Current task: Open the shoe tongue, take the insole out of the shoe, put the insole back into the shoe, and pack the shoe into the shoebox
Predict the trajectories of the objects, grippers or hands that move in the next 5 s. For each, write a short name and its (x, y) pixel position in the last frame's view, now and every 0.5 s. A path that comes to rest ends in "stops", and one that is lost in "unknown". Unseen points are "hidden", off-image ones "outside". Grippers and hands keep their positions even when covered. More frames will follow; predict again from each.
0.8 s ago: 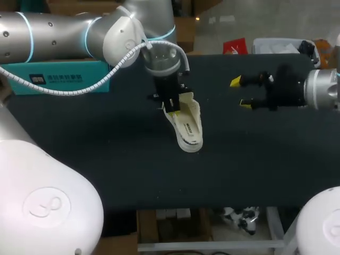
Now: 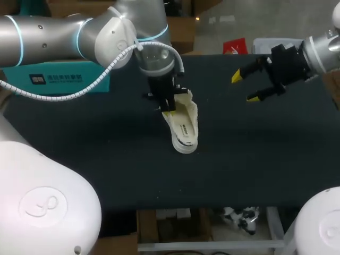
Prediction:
white canvas shoe: (179, 114) (169, 110) (155, 100) (142, 87) (100, 54) (73, 35) (64, 35) (60, 47) (59, 56) (62, 59) (64, 58)
robot's left gripper: (169, 112) (159, 104) (146, 93) (127, 70) (87, 38) (59, 17) (50, 16) (47, 31) (53, 46) (57, 56) (55, 52)
robot's right gripper: (244, 89) (251, 81) (248, 81) (246, 80) (245, 77) (241, 75) (237, 76) stops

